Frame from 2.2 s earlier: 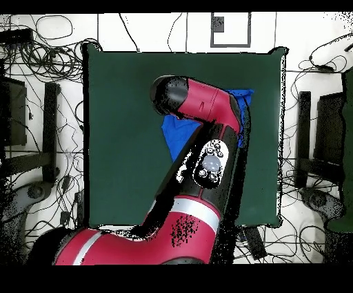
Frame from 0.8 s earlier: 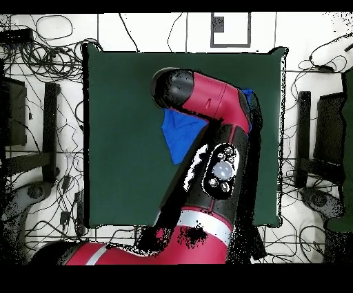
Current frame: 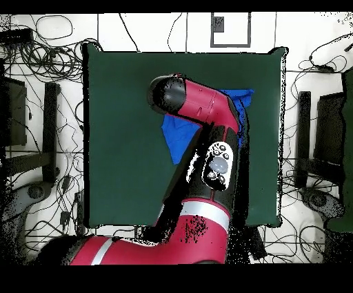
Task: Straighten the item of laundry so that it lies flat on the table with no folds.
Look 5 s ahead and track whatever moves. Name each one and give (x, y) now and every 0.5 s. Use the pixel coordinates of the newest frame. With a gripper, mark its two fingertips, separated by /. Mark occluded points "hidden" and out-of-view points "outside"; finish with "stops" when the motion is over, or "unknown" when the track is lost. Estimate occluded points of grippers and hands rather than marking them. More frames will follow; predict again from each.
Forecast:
gripper: (181, 84)/(185, 96) (183, 85)/(186, 96) (184, 87)/(188, 98) (185, 89)/(189, 100) (182, 94)/(186, 104) (185, 97)/(189, 108) (184, 102)/(188, 112) (186, 107)/(191, 116) (185, 109)/(189, 119) stops

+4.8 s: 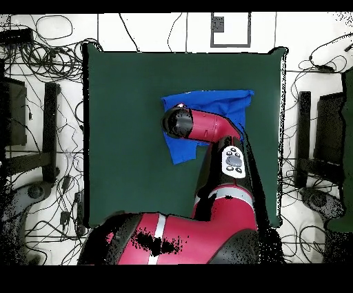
blue shirt: (204, 122) (204, 122) (204, 122) (204, 122) (204, 122) (204, 122) (202, 122) (197, 118) (193, 113) stops
gripper: (184, 111)/(189, 120) (184, 111)/(189, 120) (184, 111)/(189, 120) (186, 115)/(186, 115) (186, 115)/(186, 115) (186, 115)/(186, 115) (182, 115)/(182, 115) (177, 109)/(177, 109) (174, 100)/(174, 100) (173, 98)/(173, 99) (170, 94)/(175, 103)

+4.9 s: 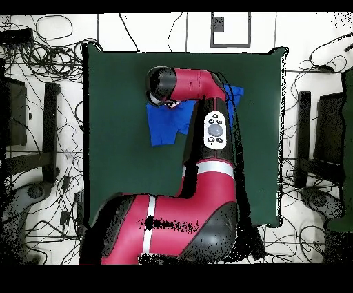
gripper: (170, 94)/(175, 103) (169, 95)/(175, 104) (171, 97)/(176, 106) (173, 101)/(179, 110) (173, 102)/(178, 110) (173, 102)/(178, 110) (173, 102)/(178, 111) (173, 102)/(178, 111) (171, 106)/(177, 114) (165, 114)/(171, 123) (165, 115)/(170, 124)

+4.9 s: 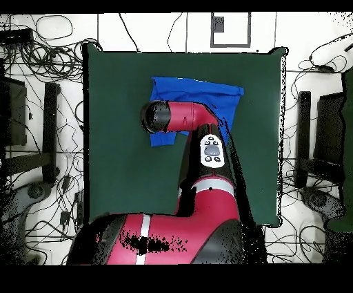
gripper: (165, 115)/(170, 124) (166, 115)/(172, 123) (168, 114)/(173, 123) (170, 111)/(173, 121) (177, 111)/(179, 121) (180, 112)/(182, 122) (180, 112)/(182, 122) (181, 111)/(182, 121) (179, 109)/(180, 119) (176, 102)/(178, 113) (175, 100)/(177, 111)

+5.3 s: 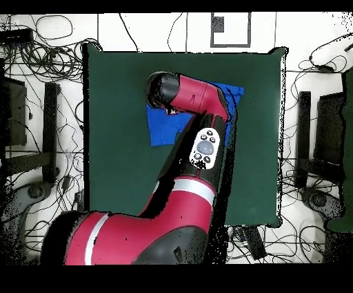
gripper: (177, 98)/(179, 109) (181, 93)/(183, 104) (182, 96)/(184, 106) (182, 96)/(184, 106) (183, 97)/(184, 107) (184, 96)/(186, 107) (184, 92)/(186, 103) (185, 92)/(187, 103) (185, 98)/(186, 109) (184, 101)/(185, 112) (180, 101)/(182, 112)

